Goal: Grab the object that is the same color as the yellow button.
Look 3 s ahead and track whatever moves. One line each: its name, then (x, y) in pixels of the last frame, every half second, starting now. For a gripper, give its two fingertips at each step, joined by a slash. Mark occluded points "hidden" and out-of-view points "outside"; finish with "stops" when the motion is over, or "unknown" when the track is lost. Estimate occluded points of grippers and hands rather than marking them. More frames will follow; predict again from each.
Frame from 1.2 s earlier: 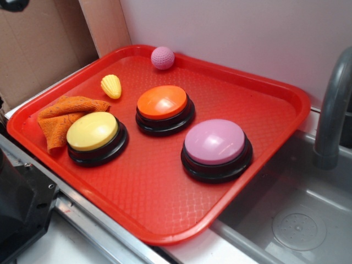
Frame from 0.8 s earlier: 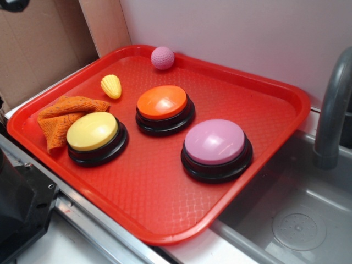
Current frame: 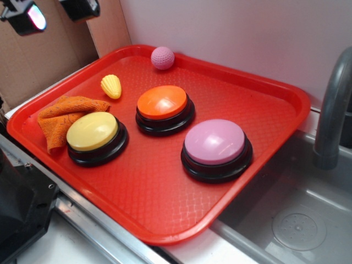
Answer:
yellow toy corn: (111, 86) (111, 86) (111, 86) (111, 86) (111, 86) (109, 74) (108, 66)
robot's right gripper: (45, 33)/(87, 21) (74, 60)/(112, 45) (86, 79)/(122, 64) (96, 95)/(130, 81) (101, 100)/(130, 88) (103, 96)/(127, 88) (101, 61)/(126, 60)

